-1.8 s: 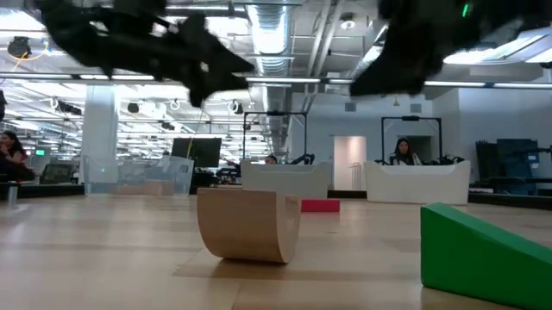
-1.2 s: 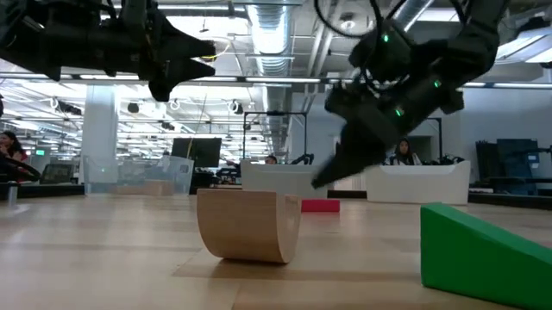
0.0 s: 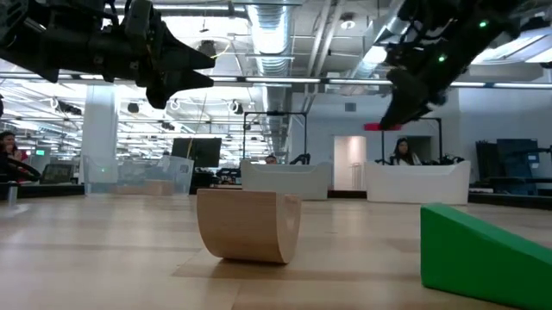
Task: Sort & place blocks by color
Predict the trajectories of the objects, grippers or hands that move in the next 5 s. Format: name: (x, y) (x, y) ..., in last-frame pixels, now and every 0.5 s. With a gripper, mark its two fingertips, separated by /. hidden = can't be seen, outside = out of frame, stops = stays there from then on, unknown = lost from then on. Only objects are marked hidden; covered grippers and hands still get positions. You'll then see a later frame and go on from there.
green wedge block: (486, 257) (486, 257) (486, 257) (486, 257) (486, 257) (486, 257) (486, 257) (486, 257) (486, 257) (486, 257) (473, 250)
robot's left gripper: (214, 81)/(215, 65) (213, 81)/(215, 64) (213, 81)/(215, 64) (213, 81)/(215, 64) (213, 82)/(215, 65) (213, 87)/(214, 69) (212, 88)/(214, 71) (211, 96)/(211, 77) (202, 88)/(198, 63) (196, 83)/(190, 57) (195, 86)/(190, 60)
robot's right gripper: (379, 129)/(386, 129) (418, 145)/(428, 142) (419, 158)/(434, 153) (383, 107)/(383, 119) (405, 24)/(382, 68) (450, 63)/(407, 114) (450, 149)/(419, 182) (411, 156)/(400, 183) (461, 122)/(446, 168) (505, 148)/(472, 184) (449, 149)/(442, 179)

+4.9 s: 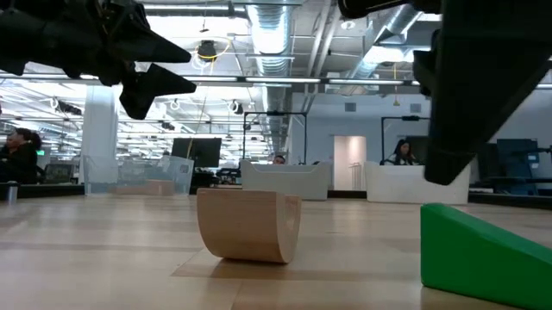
green wedge block: (486, 257) (424, 221) (363, 185) (301, 148) (285, 130) hidden hidden hidden hidden hidden hidden
curved natural wood block: (248, 226) (248, 226) (248, 226) (248, 226) (248, 226) (248, 226) (248, 226) (248, 226) (251, 224) (254, 223) (260, 212)
robot's left gripper: (195, 86)/(190, 60) (194, 88)/(189, 63) (194, 90)/(189, 65) (195, 88)/(190, 63) (193, 91)/(188, 67) (192, 91)/(187, 66) (181, 75)/(163, 50) (228, 78)/(207, 53) (290, 101)/(270, 74) (292, 206)/(264, 197) (281, 218)/(269, 218)
robot's right gripper: (454, 155)/(446, 182) (491, 304)/(473, 287) (471, 251)/(460, 246) (288, 150)/(294, 148) (272, 121)/(278, 121) (277, 128)/(288, 131) (292, 103)/(297, 103) (324, 27)/(328, 40) outside/(358, 11) outside outside

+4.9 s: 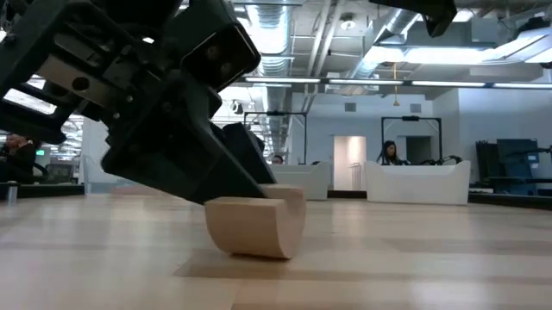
curved natural wood block: (256, 221) (256, 170) (188, 116) (137, 139) (139, 179) (141, 188) stops
robot's left gripper: (280, 222)/(261, 220) (279, 161)/(277, 160) (187, 107)/(188, 107) (130, 135)/(133, 134) (125, 138)/(139, 133) (166, 64)/(166, 56) (153, 11)/(153, 11) (151, 25)/(151, 25) (153, 39)/(153, 39) (144, 29)/(144, 29) (139, 56)/(139, 56)
robot's right gripper: outside outside outside outside/(359, 6) outside/(353, 16) outside outside (380, 6)/(378, 17) (401, 45)/(400, 54) (424, 35)/(421, 44) (435, 58)/(433, 64)

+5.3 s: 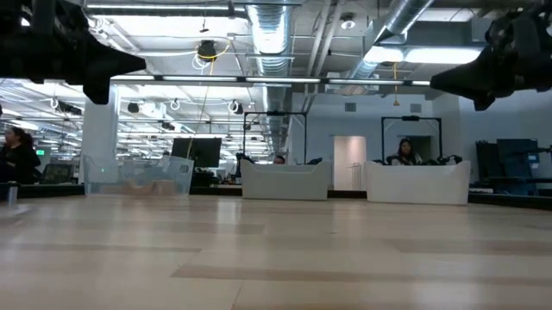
robot's right gripper: (433, 77)/(431, 82) (433, 88)/(433, 88) (435, 101)/(434, 102) (436, 106)/(435, 108) stops

